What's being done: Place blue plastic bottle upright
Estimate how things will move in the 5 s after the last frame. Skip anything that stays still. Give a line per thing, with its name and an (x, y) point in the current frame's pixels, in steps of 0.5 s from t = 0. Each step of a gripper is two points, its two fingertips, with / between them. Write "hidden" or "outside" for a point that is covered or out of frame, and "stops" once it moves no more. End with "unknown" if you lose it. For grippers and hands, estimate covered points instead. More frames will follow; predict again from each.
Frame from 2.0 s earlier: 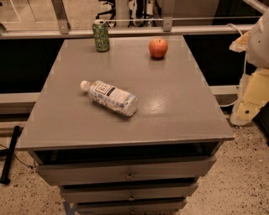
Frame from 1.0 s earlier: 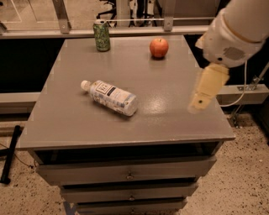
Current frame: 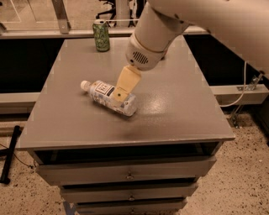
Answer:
clear plastic bottle with white cap: (111, 99) (111, 99) (111, 99) (111, 99) (111, 99) (110, 91) (111, 78) (110, 61) (112, 47) (131, 40) (155, 40)
robot gripper with yellow fingers: (116, 102)/(130, 54) (95, 107)/(112, 60) (82, 111)/(101, 66) (87, 112)/(105, 71) (91, 112)/(108, 76) (96, 101)/(106, 80) (99, 87)/(106, 71) (97, 69)/(104, 54) (98, 53)/(104, 39) (119, 47)/(124, 30) (145, 46)/(149, 29)

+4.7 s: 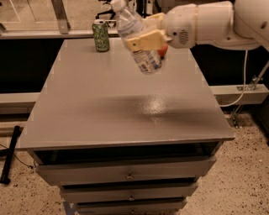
clear plastic bottle with white cap: (137, 37) (164, 41) (169, 45) (162, 51) (156, 60) (158, 71) (158, 79) (157, 84) (158, 84) (158, 82) (158, 81)
robot gripper with yellow fingers: (126, 45)/(130, 27) (154, 47)/(158, 30) (159, 51)/(163, 35) (153, 58)/(158, 43) (148, 68)/(152, 52) (149, 78)/(154, 62) (149, 84)/(154, 69) (149, 89)/(154, 74) (149, 89)/(155, 74) (153, 100)/(162, 67) (161, 106)/(169, 64)

